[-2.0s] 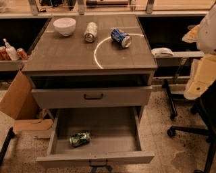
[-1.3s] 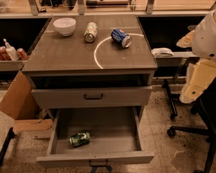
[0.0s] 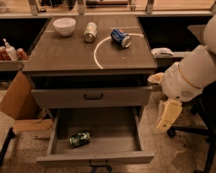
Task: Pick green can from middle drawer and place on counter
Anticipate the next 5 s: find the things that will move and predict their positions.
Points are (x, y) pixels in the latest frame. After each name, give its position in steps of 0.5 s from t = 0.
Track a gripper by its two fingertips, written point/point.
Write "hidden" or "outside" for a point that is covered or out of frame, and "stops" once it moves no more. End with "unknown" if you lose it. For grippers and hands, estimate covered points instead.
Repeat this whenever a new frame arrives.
robot gripper with yellow fingers: (148, 80)/(158, 131) (138, 97)/(144, 149) (132, 104)/(138, 156) (125, 108)/(130, 157) (113, 112)/(116, 158) (109, 113)/(112, 158) (106, 115)/(107, 159) (101, 115)/(101, 157) (96, 117)/(94, 157) (91, 119)/(88, 157) (89, 120)/(85, 157)

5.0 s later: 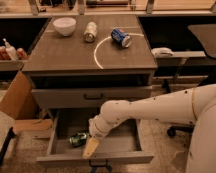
robot gripper with yellow fingers: (89, 120)/(85, 157) (86, 118)/(82, 155) (83, 118)/(79, 153) (81, 118)/(77, 153) (80, 117)/(76, 151) (78, 116)/(76, 149) (75, 117)/(74, 150) (75, 118)/(74, 149) (75, 118)/(74, 149) (76, 119)/(75, 149) (77, 120)/(77, 150)

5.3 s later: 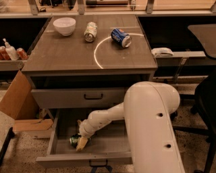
crushed green can: (80, 139) (80, 138) (80, 138) (80, 137) (82, 135) (83, 133) (85, 131) (87, 127) (89, 123) (92, 118) (98, 111)
robot gripper with yellow fingers: (78, 121)/(78, 150) (76, 128)/(76, 146) (75, 131)/(76, 144) (75, 130)/(76, 144) (77, 128)/(78, 143) (79, 127)/(80, 141) (80, 124)/(82, 139) (82, 120)/(85, 136) (84, 116)/(88, 132) (88, 110)/(91, 128) (92, 102)/(97, 120)

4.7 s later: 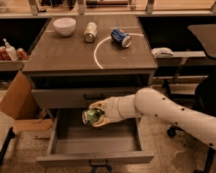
crushed green can: (94, 116) (99, 108) (103, 101) (106, 91) (110, 74) (110, 71) (109, 63) (107, 55) (103, 52) (102, 53) (100, 54)
robot gripper with yellow fingers: (89, 107)/(93, 125) (94, 99)/(98, 118) (97, 92)/(101, 112) (99, 82)/(104, 102) (103, 63)/(108, 85) (102, 61)/(107, 82) (101, 53)/(106, 74) (98, 45)/(104, 65) (94, 43)/(100, 60) (93, 44)/(99, 62) (92, 45)/(97, 62)

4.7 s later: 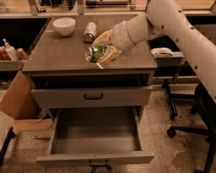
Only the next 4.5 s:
crushed green can: (101, 54) (100, 54) (101, 52) (102, 49) (102, 48) (103, 47) stops
robot gripper with yellow fingers: (92, 44)/(98, 62) (92, 45)/(97, 61) (94, 43)/(97, 58) (95, 40)/(97, 55) (96, 40)/(97, 53) (97, 39)/(97, 52) (99, 32)/(98, 54) (101, 26)/(100, 58) (103, 26)/(102, 59) (105, 26)/(103, 59)

